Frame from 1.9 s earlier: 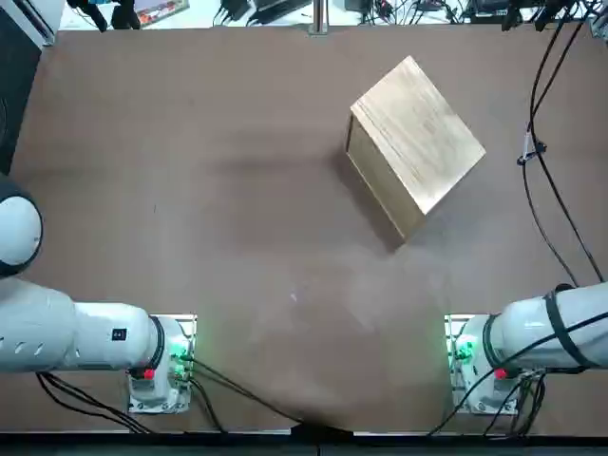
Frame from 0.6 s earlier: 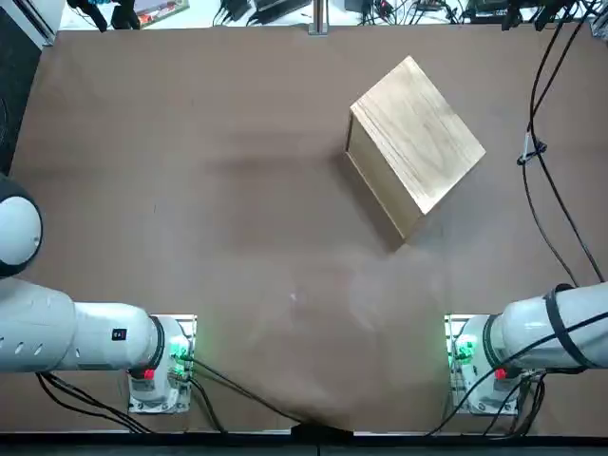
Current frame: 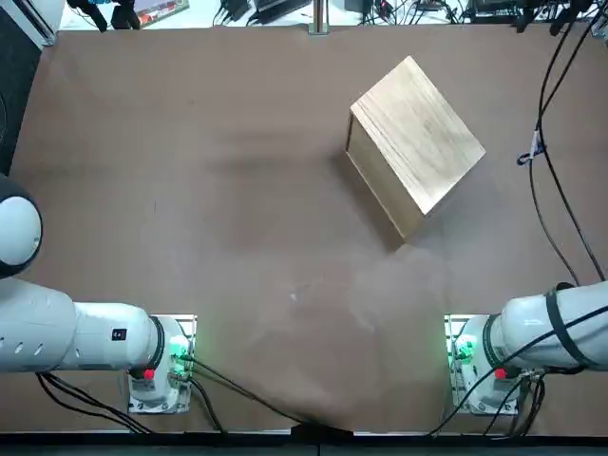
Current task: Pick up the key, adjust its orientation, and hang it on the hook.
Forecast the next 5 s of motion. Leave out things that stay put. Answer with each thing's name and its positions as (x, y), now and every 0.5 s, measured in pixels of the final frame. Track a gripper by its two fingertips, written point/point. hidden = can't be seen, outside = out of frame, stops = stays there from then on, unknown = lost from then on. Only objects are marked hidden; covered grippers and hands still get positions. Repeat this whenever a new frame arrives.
right gripper: (520, 31)/(554, 34) (545, 35)/(579, 42) (559, 34)/(588, 51) (572, 33)/(598, 61) (571, 65)/(592, 93) (560, 92)/(577, 120) (544, 113)/(559, 140) (531, 127)/(543, 155) (523, 137)/(535, 163) (520, 142)/(533, 169) (519, 146)/(530, 170)

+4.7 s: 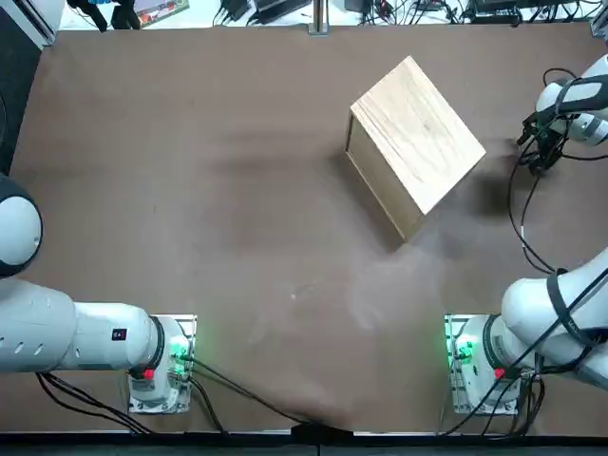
key with dark blue loop: (533, 152) (533, 152) (533, 152) (533, 152) (531, 149) (532, 137) (534, 114) (532, 99) (524, 87) (509, 80) (490, 73)
right gripper: (519, 143)/(532, 171) (519, 147)/(529, 169) (519, 150)/(526, 167) (519, 154)/(523, 163) (519, 154)/(521, 159) (521, 144)/(523, 150) (526, 125)/(528, 130) (525, 110)/(528, 115) (518, 99)/(521, 104) (507, 94)/(510, 98) (493, 90)/(496, 95)

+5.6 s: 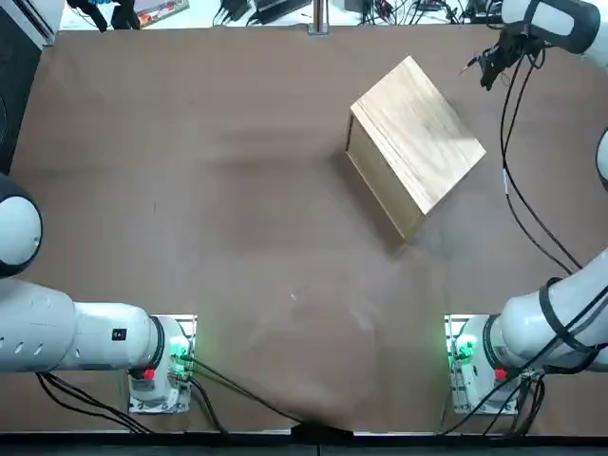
key with dark blue loop: (475, 68) (464, 69) (453, 72) (446, 70) (439, 75) (436, 74) (433, 70) (431, 71) (430, 72) (430, 77) (432, 81)
right gripper: (484, 85)/(488, 89) (474, 85)/(480, 87) (465, 84)/(471, 85) (458, 80)/(464, 80) (450, 84)/(455, 83) (446, 83)/(449, 82) (442, 78)/(446, 76) (439, 79)/(443, 77) (436, 80)/(439, 78) (433, 84)/(437, 82) (435, 88)/(439, 86)

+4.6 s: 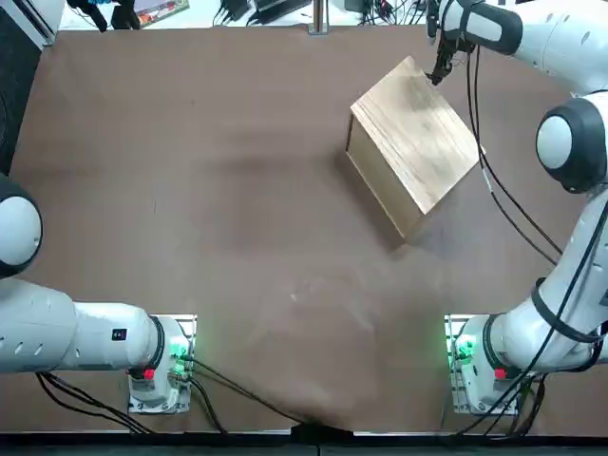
right gripper: (433, 85)/(437, 83) (435, 89)/(439, 86) (436, 89)/(440, 86) (435, 90)/(439, 87) (434, 85)/(438, 88) (433, 82)/(438, 88) (433, 84)/(437, 89) (436, 76)/(439, 91) (438, 68)/(441, 93) (459, 55)/(456, 80) (478, 43)/(473, 65)

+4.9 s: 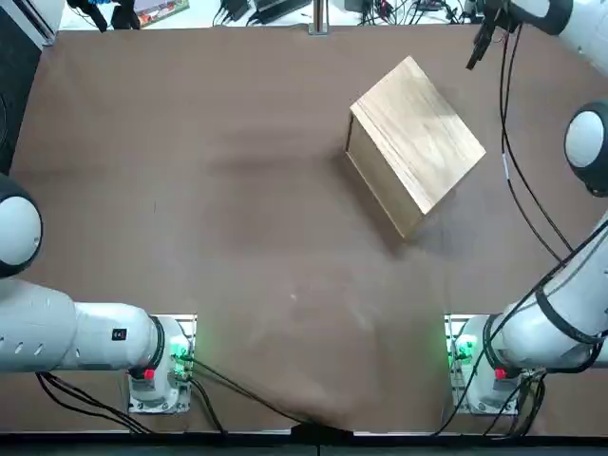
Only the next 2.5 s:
right gripper: (476, 44)/(469, 68) (486, 39)/(492, 47) (496, 35)/(514, 26) (508, 28)/(539, 20) (514, 26)/(548, 19) (514, 26)/(548, 19)

